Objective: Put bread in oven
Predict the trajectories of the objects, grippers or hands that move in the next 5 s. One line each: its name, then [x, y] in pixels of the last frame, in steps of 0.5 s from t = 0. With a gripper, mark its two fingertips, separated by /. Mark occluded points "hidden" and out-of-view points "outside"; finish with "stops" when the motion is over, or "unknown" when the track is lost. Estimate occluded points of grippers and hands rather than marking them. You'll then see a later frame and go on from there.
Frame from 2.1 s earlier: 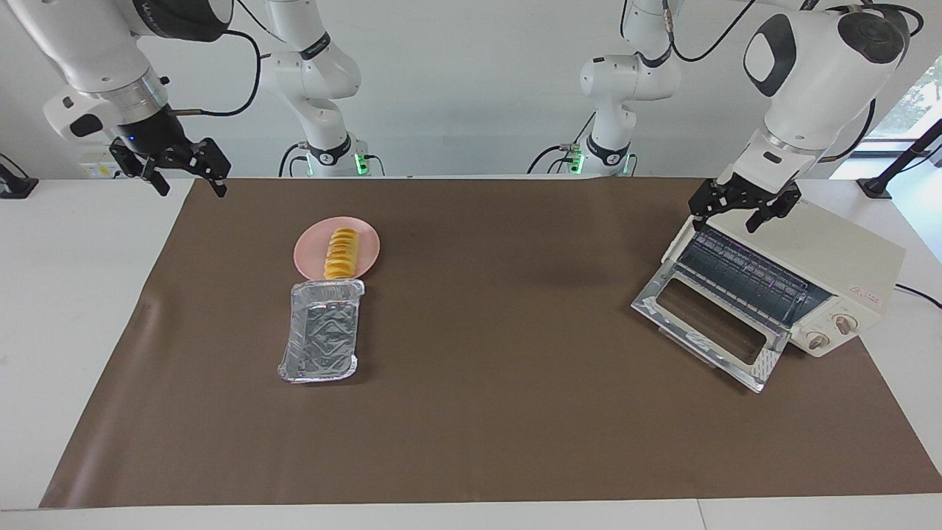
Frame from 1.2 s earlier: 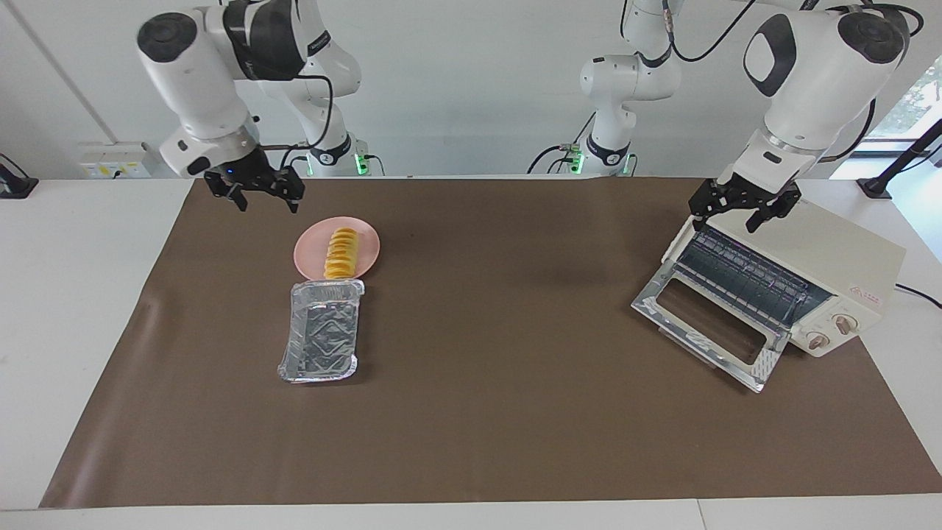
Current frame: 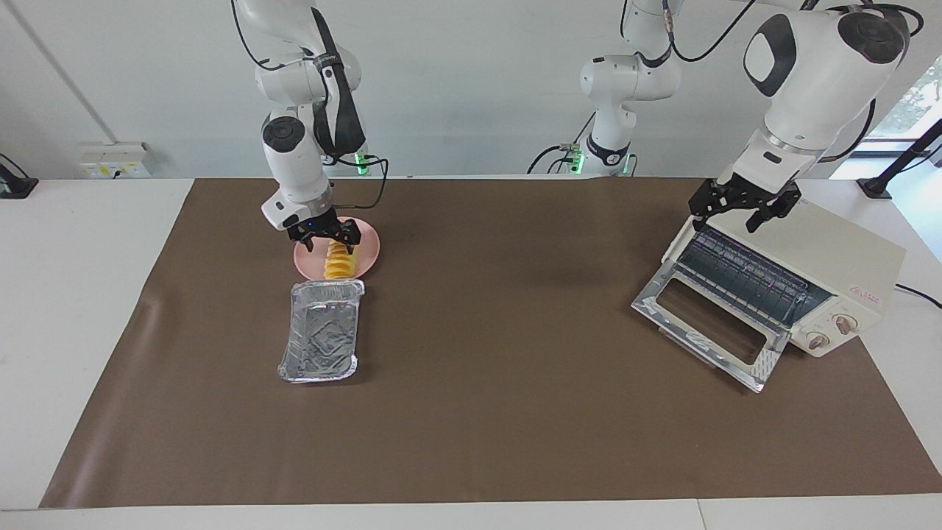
yellow ridged bread: [341, 253] [341, 253] [335, 252] [311, 254] [307, 306] [319, 336] [322, 339] [318, 341] stops
robot's right gripper: [313, 249]/[350, 252] [331, 251]/[352, 252] [336, 241]/[342, 241] [304, 236]/[310, 236] [307, 301]/[313, 301] [315, 324]/[321, 324] [310, 326]/[331, 324] [271, 326]/[314, 324] [266, 324]/[307, 323] [267, 324]/[297, 324] [284, 327]/[285, 327]

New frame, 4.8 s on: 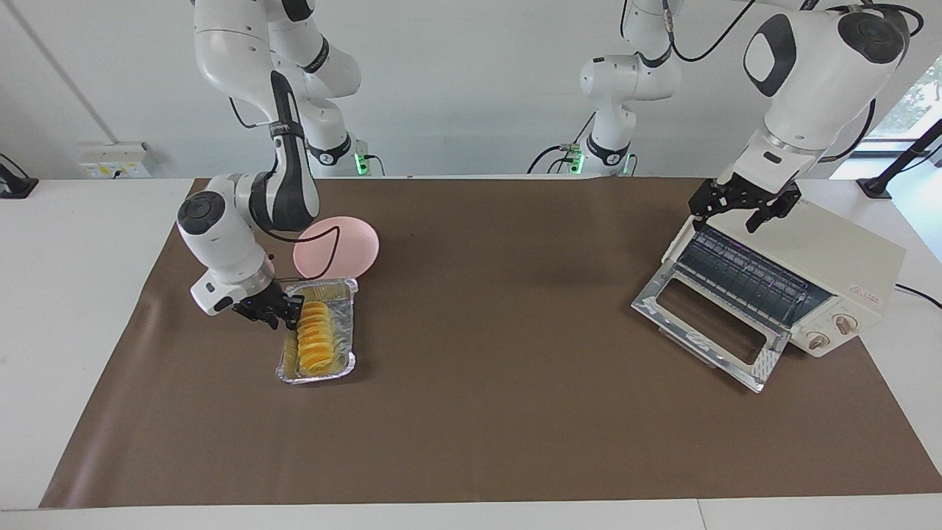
yellow ridged bread: [315, 337] [309, 340] [361, 340] [450, 329] [475, 336] [490, 340] stops
aluminium foil tray: [318, 330] [314, 334] [368, 334] [458, 322] [484, 330] [499, 334] stops
robot's left gripper: [701, 227]/[751, 228] [701, 227]/[751, 228] [701, 227]/[751, 228] [701, 227]/[751, 228] [701, 227]/[751, 228] [701, 227]/[751, 228] [695, 223]/[744, 225] [654, 231]/[702, 235] [516, 293]/[562, 295] [456, 320]/[498, 319] [443, 326]/[484, 324]
robot's right gripper: [274, 326]/[292, 326] [285, 328]/[286, 328] [339, 328]/[339, 328] [440, 313]/[441, 313] [468, 324]/[469, 324] [445, 319]/[477, 320] [338, 290]/[386, 289] [195, 246]/[247, 244] [187, 215]/[239, 216] [184, 209]/[236, 210] [175, 205]/[228, 207]

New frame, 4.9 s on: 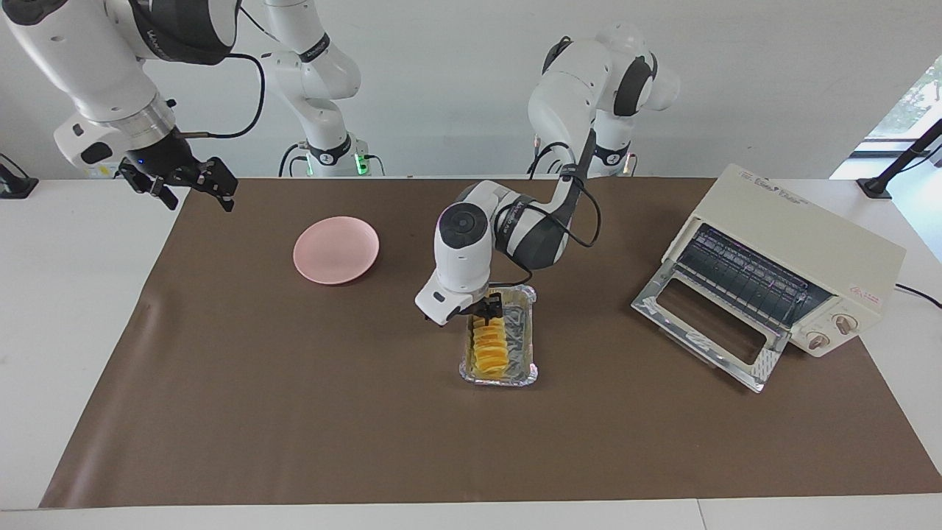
yellow ridged bread: [490, 340] [491, 341] [501, 340] [567, 331] [650, 321] [692, 310] [711, 301] [727, 296] [740, 293] stops
aluminium foil tray: [499, 334] [501, 334] [512, 332] [579, 320] [659, 313] [704, 301] [723, 292] [738, 286] [748, 284] stops
robot's left gripper: [443, 324]/[485, 323] [449, 327]/[473, 324] [472, 330]/[473, 330] [537, 320]/[538, 320] [631, 328]/[632, 327] [679, 318]/[679, 318] [697, 308]/[697, 308] [716, 305]/[717, 304] [726, 300]/[726, 299] stops

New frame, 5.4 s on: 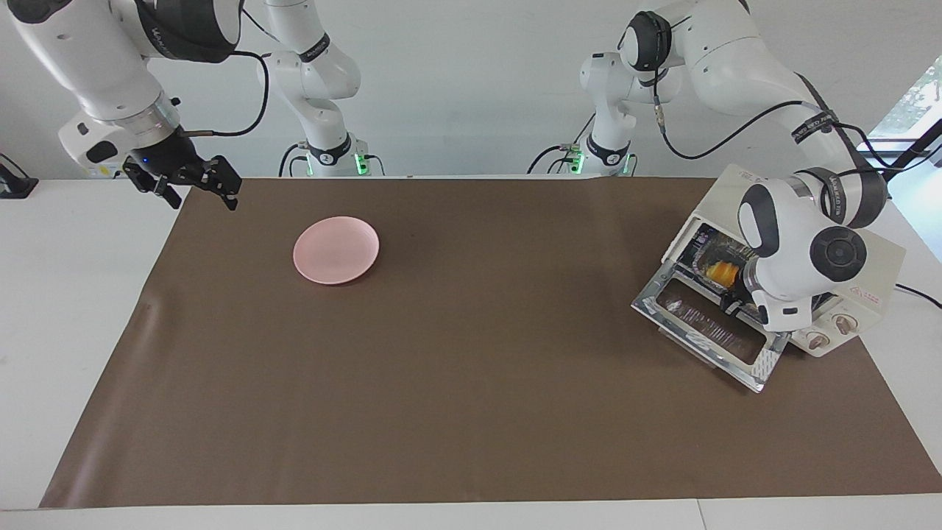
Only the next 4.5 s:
robot's left gripper: [728, 296]/[728, 296] [725, 300]/[731, 292] [711, 314]/[737, 285] [701, 309]/[741, 289] [714, 280]/[760, 267] [716, 235]/[764, 228] [706, 207]/[754, 203] [700, 202]/[748, 201] stops

